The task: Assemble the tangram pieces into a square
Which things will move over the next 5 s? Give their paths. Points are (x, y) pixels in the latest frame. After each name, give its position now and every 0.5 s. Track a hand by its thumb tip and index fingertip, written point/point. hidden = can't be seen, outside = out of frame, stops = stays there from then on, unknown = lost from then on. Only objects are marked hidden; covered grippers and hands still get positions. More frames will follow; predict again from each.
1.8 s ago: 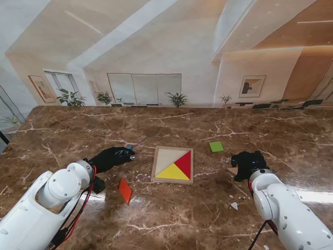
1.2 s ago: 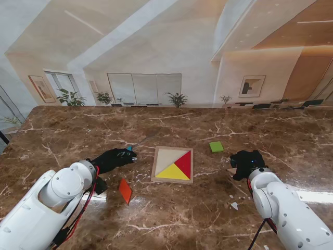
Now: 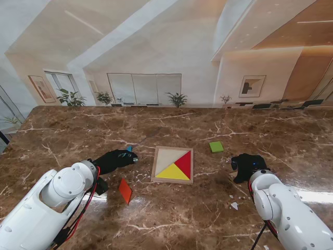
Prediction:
right hand: (235, 182)/(234, 169) (234, 183)/(233, 170) (234, 183)/(232, 170) (234, 183)/(232, 170) (233, 182)/(231, 170) (232, 181)/(231, 169) (232, 177)/(229, 168) (231, 176)/(228, 168) (231, 175)/(229, 162) (237, 175)/(235, 162) (241, 183)/(235, 168)

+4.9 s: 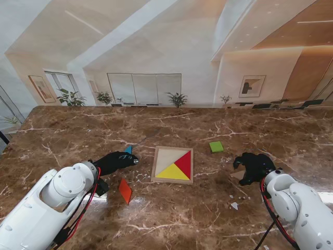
tan wooden triangle: (239, 175) (239, 175) (239, 175) (239, 175) (239, 175) (240, 175) (240, 175) (240, 174) (233, 165) (216, 151) (194, 138)
left hand: (135, 162)/(138, 160) (135, 163)/(138, 160) (135, 163)/(138, 160) (135, 163)/(138, 160) (135, 163)/(138, 160) (135, 163)/(138, 160) (135, 163)/(138, 160) (135, 162)/(137, 160) (134, 161)/(137, 158) (134, 159)/(137, 156) (133, 156)/(137, 152)
right hand: (241, 183)/(235, 168) (242, 183)/(236, 169) (241, 182)/(237, 170) (240, 181)/(238, 171) (239, 180)/(238, 171) (240, 179)/(238, 171) (240, 178)/(239, 171) (240, 178)/(238, 170) (232, 168)/(231, 160) (215, 154)/(214, 146) (193, 142)/(192, 134)

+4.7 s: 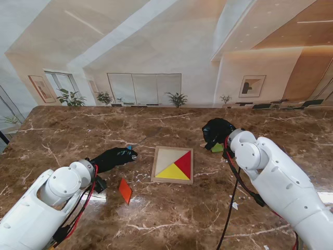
tan wooden triangle: (208, 145) (186, 135) (177, 137) (169, 142) (168, 148) (169, 152) (170, 154) (171, 156) stops
right hand: (207, 148)/(206, 140) (185, 139)/(184, 131) (175, 141)/(175, 133) (167, 146)/(167, 137) (166, 152)/(166, 143) (167, 156)/(166, 147) (169, 158)/(167, 149) (169, 159)/(168, 150) stops

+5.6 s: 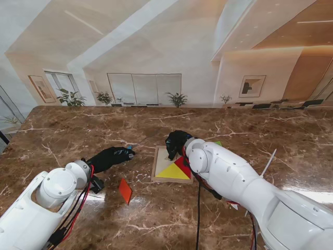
right hand: (171, 159)/(169, 152) (173, 158)/(171, 151) (174, 157)/(173, 150) (176, 154)/(174, 149) (174, 150)/(170, 148) (171, 149)/(166, 150) (171, 153)/(166, 153) (172, 155)/(166, 156) (173, 156)/(167, 156) (173, 157)/(167, 158) (176, 157)/(169, 157)

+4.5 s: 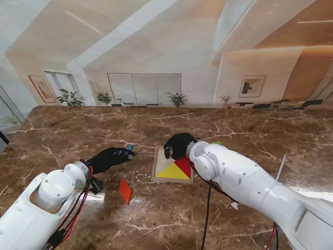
right hand: (173, 157)/(167, 158) (176, 157)/(170, 157) (178, 157)/(171, 156) (177, 157)/(170, 157) (177, 158)/(170, 156) (178, 158)/(170, 157) (179, 159)/(171, 157) (180, 159)/(173, 158) (180, 157)/(172, 155) (175, 149)/(169, 146) (170, 142)/(168, 138)

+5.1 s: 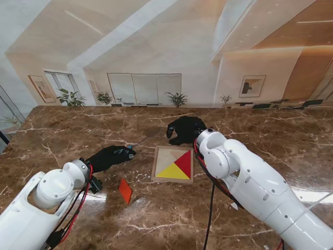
left hand: (132, 156)/(136, 153) (132, 159)/(136, 155) (129, 172)/(133, 163) (121, 186)/(129, 174) (119, 191)/(129, 178) (119, 195)/(129, 182) (121, 194)/(130, 183) (123, 192)/(131, 183) (125, 195)/(132, 185) stops
right hand: (170, 142)/(169, 137) (170, 137)/(169, 132) (170, 135)/(170, 130) (172, 133)/(172, 127) (173, 133)/(172, 127) (172, 134)/(173, 128) (172, 134)/(173, 128) (172, 134)/(173, 129) (173, 135)/(174, 130) stops

